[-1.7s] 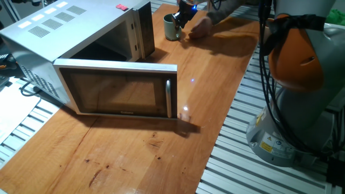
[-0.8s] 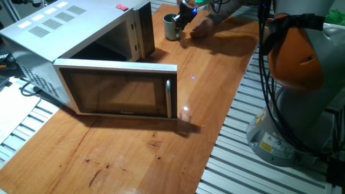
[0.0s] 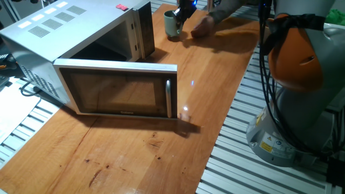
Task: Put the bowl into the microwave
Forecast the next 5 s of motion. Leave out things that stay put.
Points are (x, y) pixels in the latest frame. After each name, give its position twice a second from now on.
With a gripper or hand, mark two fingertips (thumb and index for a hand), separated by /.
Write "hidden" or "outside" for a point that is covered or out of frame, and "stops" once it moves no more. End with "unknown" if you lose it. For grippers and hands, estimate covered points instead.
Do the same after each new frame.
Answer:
green mug: (172, 24) (175, 18) (177, 13) (178, 11) (179, 13) (179, 15) (179, 15) (179, 15) (179, 16) (176, 20) (174, 24)
robot gripper: (178, 26)/(180, 25) (180, 21)/(182, 19) (181, 16)/(184, 15) (182, 15)/(184, 14) (183, 17)/(186, 16) (184, 19)/(186, 17) (184, 19)/(187, 18) (184, 18)/(187, 17) (183, 19)/(186, 18) (180, 23)/(183, 22) (177, 28)/(181, 27)
human hand on the right: (193, 30)/(191, 34) (211, 24)/(210, 28) (222, 20)/(222, 24) stops

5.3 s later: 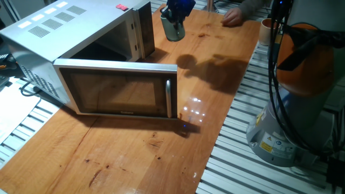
green mug: (172, 26) (170, 26) (168, 26) (165, 25) (160, 33) (151, 44) (144, 50) (141, 48) stops
robot gripper: (176, 30)/(179, 29) (174, 30)/(177, 29) (172, 29)/(175, 28) (170, 29)/(173, 27) (163, 37)/(166, 36) (154, 48)/(157, 47) (147, 55)/(150, 54) (144, 53)/(148, 52) stops
human hand on the left: outside outside outside outside (185, 4)/(182, 6) (184, 5)/(181, 8) (183, 10)/(180, 13) stops

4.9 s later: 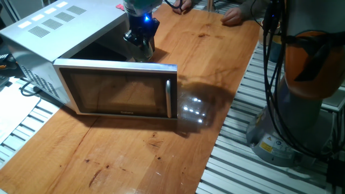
green mug: (140, 47) (136, 50) (129, 52) (124, 52) (120, 52) (117, 51) (115, 51) (114, 51) stops
robot gripper: (144, 53)/(147, 52) (140, 56)/(143, 54) (134, 58)/(137, 57) (130, 59)/(133, 58) (126, 58)/(129, 57) (124, 57)/(127, 56) (121, 57)/(125, 56) (119, 57)/(123, 56) stops

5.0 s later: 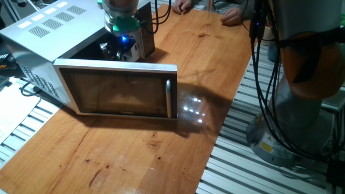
robot gripper: (118, 59)/(121, 58) (117, 60)/(120, 59) (116, 61)/(120, 60) (116, 62)/(120, 61) (116, 62)/(120, 61) (116, 63)/(120, 61) (116, 62)/(119, 61) (115, 62)/(120, 60) (112, 63)/(122, 59) (109, 63)/(125, 58) (107, 62)/(127, 56)

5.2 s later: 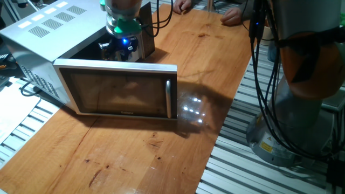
robot gripper: (107, 61)/(128, 56) (109, 60)/(130, 54) (111, 59)/(131, 54) (112, 58)/(132, 53) (114, 57)/(133, 52) (115, 57)/(133, 51) (118, 58)/(132, 53) (121, 60)/(131, 56) (122, 62)/(130, 59) (123, 64)/(129, 61) (123, 66)/(128, 63)
human hand on the right: (222, 19)/(222, 23) (222, 19)/(222, 23) (222, 19)/(222, 23) (222, 19)/(222, 23) (222, 19)/(222, 23) (222, 19)/(222, 23) (222, 19)/(222, 23) (220, 19)/(221, 23) (214, 16)/(213, 20) (208, 14)/(206, 18) (205, 13)/(202, 17)

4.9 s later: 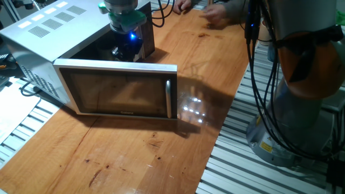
robot gripper: (123, 66)/(128, 63) (123, 66)/(127, 64) (123, 64)/(126, 62) (122, 63)/(126, 61) (122, 61)/(125, 59) stops
human hand on the right: (203, 12)/(200, 16) (211, 19)/(209, 22) stops

